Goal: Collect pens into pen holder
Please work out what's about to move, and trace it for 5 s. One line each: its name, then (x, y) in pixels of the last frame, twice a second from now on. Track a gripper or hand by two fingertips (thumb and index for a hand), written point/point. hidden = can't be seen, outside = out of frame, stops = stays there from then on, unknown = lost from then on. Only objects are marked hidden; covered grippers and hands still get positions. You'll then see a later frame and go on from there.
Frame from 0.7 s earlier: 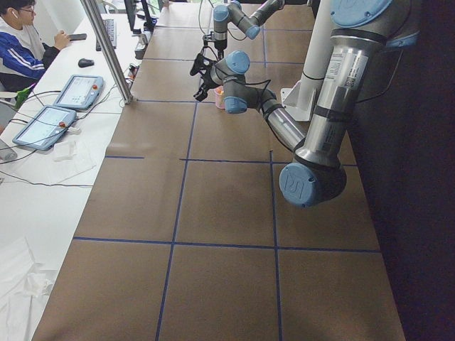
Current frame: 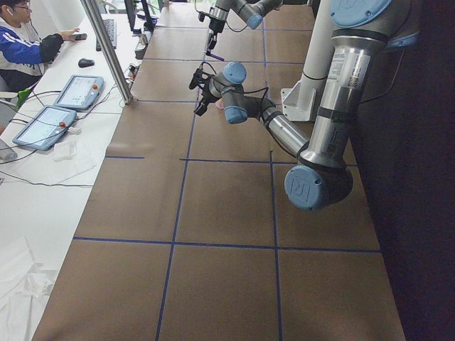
purple pen: (215, 56) (215, 63) hidden hidden hidden hidden hidden hidden hidden hidden (223, 97)
human hand on the left: (73, 33)/(77, 38) (73, 33)/(77, 38) (73, 33)/(77, 38) (71, 35)/(76, 39) (60, 49)/(64, 52) (48, 64)/(53, 65) (40, 72)/(44, 73) (39, 67)/(43, 70) (39, 69)/(44, 71) stops
human hand on the right: (73, 31)/(79, 29) (74, 31)/(79, 30) (74, 31)/(80, 30) (73, 32)/(79, 31) (65, 33)/(71, 34) (58, 35)/(63, 36) (45, 33)/(48, 35) (22, 23)/(19, 26) (24, 22)/(21, 24) (26, 20)/(22, 21) (26, 19)/(23, 20)
robot's left gripper: (196, 113)/(202, 97) (195, 117)/(202, 102) (197, 121)/(203, 106) (198, 126)/(204, 110) (198, 127)/(204, 111) (198, 127)/(204, 111) (195, 132)/(201, 116) (187, 148)/(194, 132) (175, 178)/(182, 160) (171, 229)/(177, 205) (182, 249)/(186, 223)
robot's right gripper: (207, 56)/(207, 55) (207, 60)/(207, 60) (211, 68)/(211, 67) (215, 75)/(214, 74) (216, 77)/(215, 75) (218, 79)/(214, 73) (222, 74)/(216, 67) (216, 65)/(212, 54) (206, 40)/(204, 30) (210, 20)/(209, 12) (221, 7)/(220, 1)

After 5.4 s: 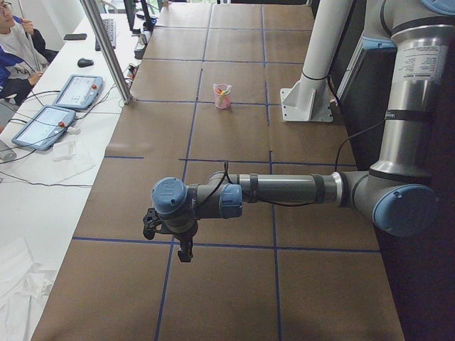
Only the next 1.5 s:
robot's left gripper: (191, 256)/(194, 229) (199, 262)/(201, 235) (204, 266)/(206, 239) (204, 267)/(206, 239)
robot's right gripper: (219, 4)/outside (227, 3)/(228, 0) (231, 1)/outside (231, 0)/outside

